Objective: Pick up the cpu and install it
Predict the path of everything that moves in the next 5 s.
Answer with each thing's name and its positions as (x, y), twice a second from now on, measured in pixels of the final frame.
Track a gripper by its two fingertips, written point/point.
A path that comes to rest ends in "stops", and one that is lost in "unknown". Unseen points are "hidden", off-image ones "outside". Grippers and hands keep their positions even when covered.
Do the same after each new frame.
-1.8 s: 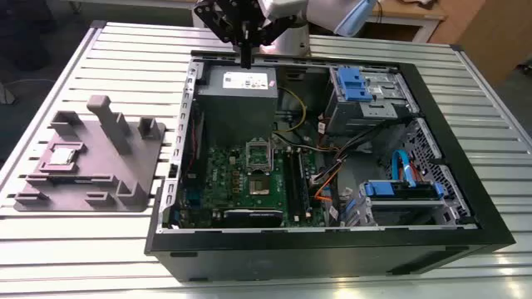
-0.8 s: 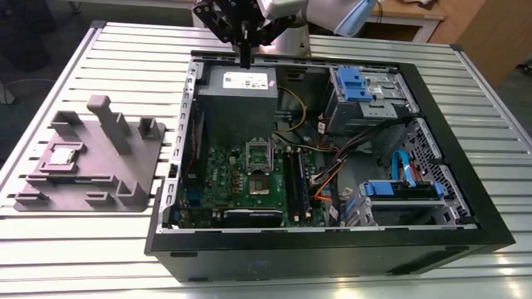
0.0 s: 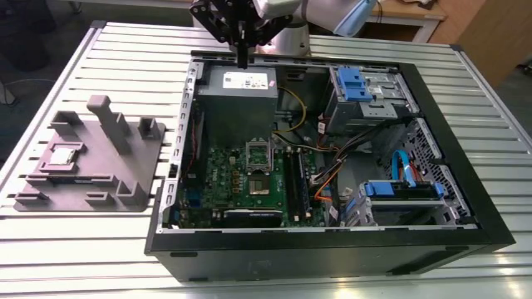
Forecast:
gripper: (244, 70)/(244, 70) (241, 70)/(241, 70) (239, 70)/(239, 70) (238, 70)/(238, 70) (237, 70)/(237, 70) (236, 70)/(236, 70) (235, 70)/(235, 70) (234, 70)/(234, 70) (232, 70)/(231, 70) (229, 70)/(229, 70) (226, 70)/(226, 70)

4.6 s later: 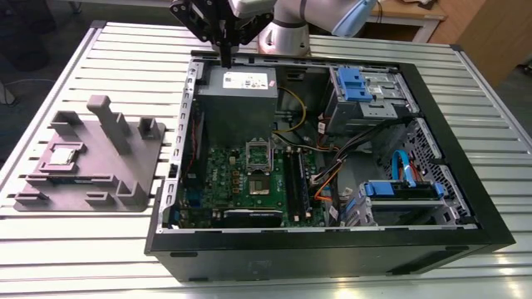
gripper: (228, 70)/(228, 70) (226, 70)/(226, 70) (224, 70)/(224, 70) (223, 70)/(223, 70) (221, 70)/(221, 70) (220, 70)/(220, 70) (219, 70)/(219, 70) (218, 70)/(218, 70) (216, 70)/(216, 70) (214, 70)/(214, 70) (212, 70)/(211, 70)

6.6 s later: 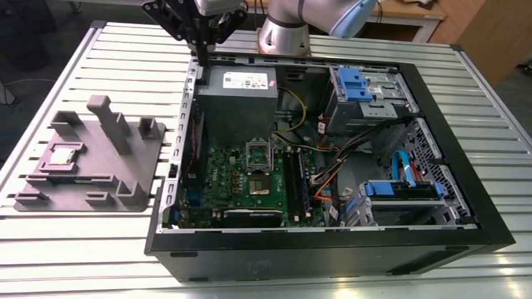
gripper: (206, 70)/(206, 70) (205, 70)/(205, 70) (203, 70)/(203, 70) (202, 70)/(202, 70) (201, 70)/(200, 70) (199, 70)/(199, 70) (198, 70)/(198, 70) (196, 70)/(196, 70) stops

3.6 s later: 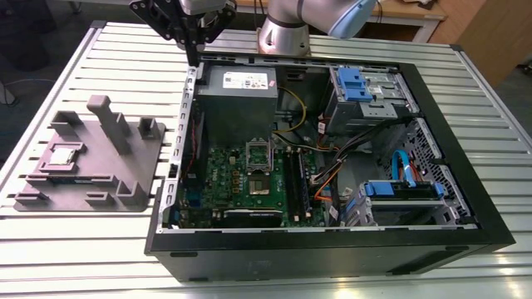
gripper: (196, 70)/(196, 70) (195, 70)/(195, 70) (194, 70)/(194, 70) (192, 70)/(192, 70) (191, 70)/(191, 70) (189, 70)/(189, 70) (188, 70)/(188, 70) (187, 70)/(187, 70) stops

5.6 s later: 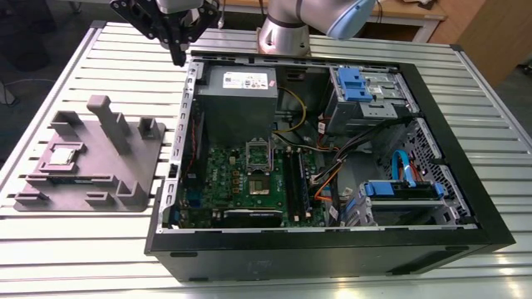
gripper: (181, 70)/(181, 70) (178, 70)/(178, 70) (174, 70)/(173, 70) (168, 70)/(168, 70) (162, 70)/(162, 70) (156, 70)/(156, 70) (150, 70)/(150, 70) (144, 70)/(144, 70) (138, 70)/(138, 70) (133, 70)/(132, 70) (126, 71)/(126, 71)

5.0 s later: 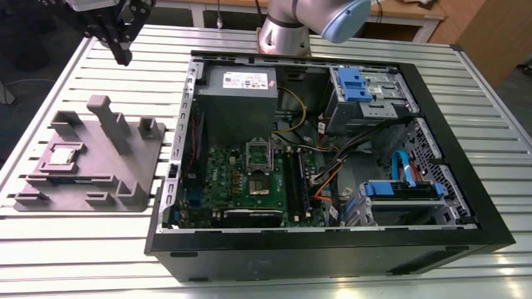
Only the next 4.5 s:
gripper: (126, 71)/(126, 71) (121, 71)/(120, 71) (116, 71)/(115, 71) (111, 72)/(111, 72) (107, 72)/(107, 72) (103, 72)/(103, 72) (101, 72)/(101, 72) stops

